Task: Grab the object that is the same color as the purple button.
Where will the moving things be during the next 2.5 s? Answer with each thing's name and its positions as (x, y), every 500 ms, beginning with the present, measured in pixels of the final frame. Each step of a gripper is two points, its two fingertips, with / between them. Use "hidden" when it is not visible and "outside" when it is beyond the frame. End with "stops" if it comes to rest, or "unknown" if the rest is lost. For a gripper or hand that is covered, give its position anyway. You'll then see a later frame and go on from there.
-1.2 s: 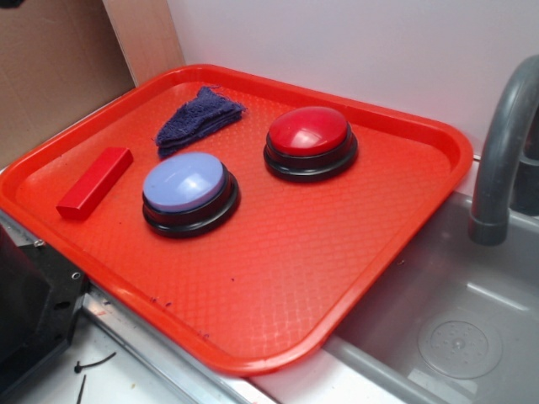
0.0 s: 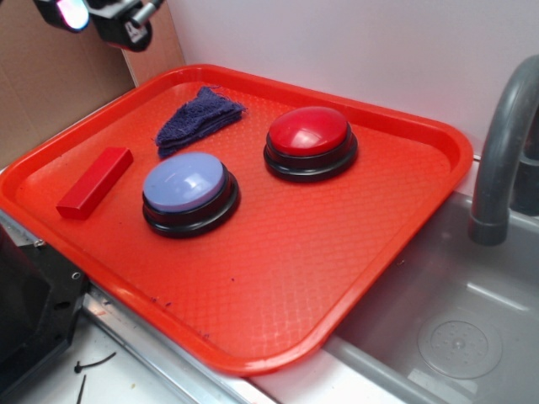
dark purple cloth: (198, 120) (198, 120) (198, 119) (198, 116) (184, 93) (170, 72)
robot's right gripper: (84, 32)/(134, 45) (136, 66)/(187, 77) (173, 108)/(220, 116) (195, 114)/(229, 119) (189, 114)/(212, 119) (165, 57)/(185, 60)

